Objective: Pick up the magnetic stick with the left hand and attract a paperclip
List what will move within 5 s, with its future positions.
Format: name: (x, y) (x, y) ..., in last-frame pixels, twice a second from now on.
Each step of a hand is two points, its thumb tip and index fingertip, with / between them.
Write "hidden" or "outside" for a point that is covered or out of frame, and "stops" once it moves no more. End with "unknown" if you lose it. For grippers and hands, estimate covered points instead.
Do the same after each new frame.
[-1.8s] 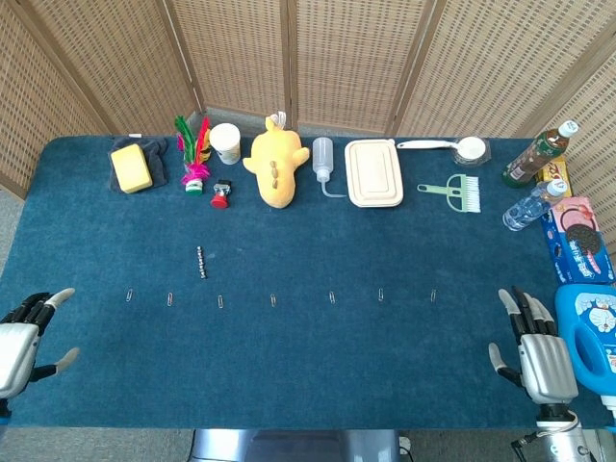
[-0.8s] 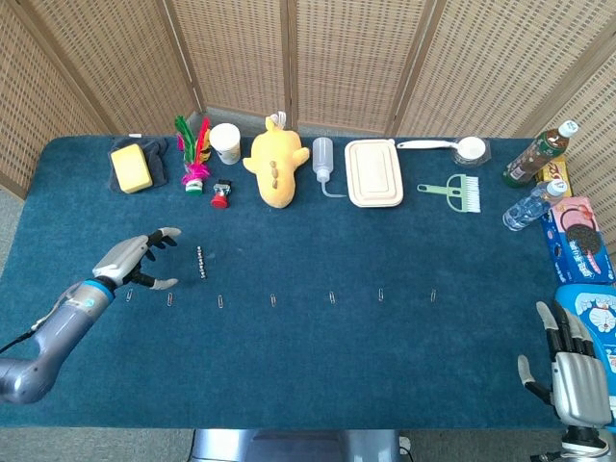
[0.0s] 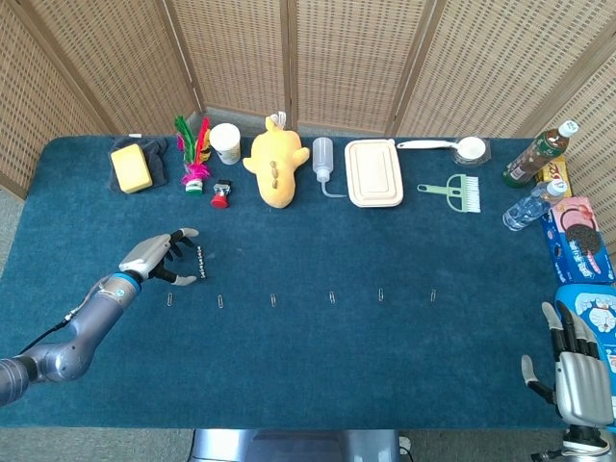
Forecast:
left robot hand: (195, 278)/(197, 233) (205, 278)/(207, 233) (214, 278)/(217, 233) (222, 282)/(227, 236) (222, 285)/(233, 235) (199, 276)/(220, 223) (199, 275)/(222, 224) (204, 275)/(226, 226) (201, 274)/(225, 225) (207, 270)/(230, 221) (215, 265)/(236, 216)
right robot hand: (526, 356)/(544, 303) (530, 358)/(551, 306) (534, 360)/(556, 308) (536, 362)/(559, 310) (537, 364)/(560, 312) (535, 364)/(557, 311) (536, 363)/(557, 311) (537, 364)/(559, 312) (539, 366)/(561, 314) (539, 367)/(562, 316) (541, 368)/(565, 317)

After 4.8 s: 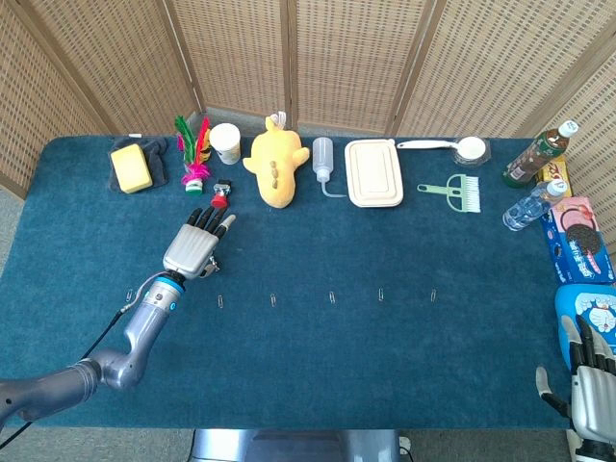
left robot hand: (213, 267)/(235, 217) (218, 264)/(239, 215) (222, 259)/(241, 209) (218, 260)/(231, 216) (187, 250)/(196, 216) (177, 249)/(183, 223) (183, 252)/(188, 234) (188, 249)/(192, 238) (193, 252)/(197, 242) (197, 252)/(201, 243) (199, 252)/(202, 244)
right robot hand: (540, 368)/(563, 317) (543, 370)/(568, 319) (543, 371)/(568, 320) (537, 371)/(560, 320) (527, 367)/(547, 316) (525, 367)/(546, 316) (527, 369)/(549, 318) (530, 370)/(552, 319) (533, 372)/(555, 320) stops

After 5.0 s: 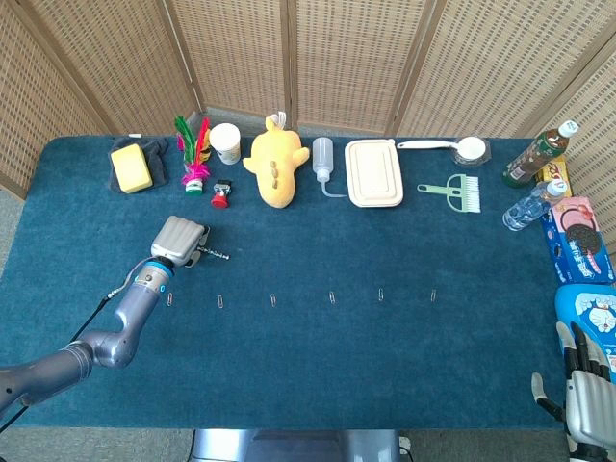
beaded metal magnetic stick: (214, 253) (214, 253) (214, 254) (213, 253) (210, 249) (199, 257) (201, 278) (206, 293) (204, 296) (208, 282) (219, 266)
silver paperclip: (220, 301) (220, 301) (220, 301) (220, 301) (220, 301) (220, 301) (220, 301) (220, 301) (220, 300) (225, 286) (235, 271)
left robot hand: (199, 252)/(202, 244) (200, 253)/(203, 245) (201, 254)/(204, 246) (200, 252)/(203, 245) (194, 248)/(197, 241) (184, 255)/(187, 246) (187, 273)/(191, 266) (192, 287)/(196, 280) (190, 290)/(195, 283) (194, 276)/(198, 269) (204, 261)/(215, 238)
right robot hand: (536, 373)/(559, 322) (537, 374)/(561, 324) (537, 375)/(562, 325) (534, 374)/(559, 324) (526, 371)/(548, 320) (520, 370)/(542, 318) (525, 372)/(548, 320) (528, 374)/(552, 323) stops

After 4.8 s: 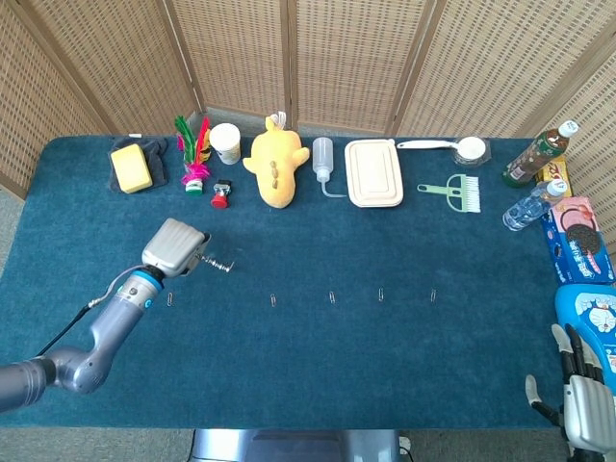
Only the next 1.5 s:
beaded metal magnetic stick: (214, 263) (226, 270) stops
silver paperclip: (231, 266) (241, 279) stops
left robot hand: (198, 258)/(203, 250) (212, 266)/(232, 218) (183, 277)/(190, 221) (91, 321)/(83, 263)
right robot hand: (529, 376)/(553, 325) (532, 375)/(557, 324) (522, 359)/(541, 306) (503, 342)/(511, 286)

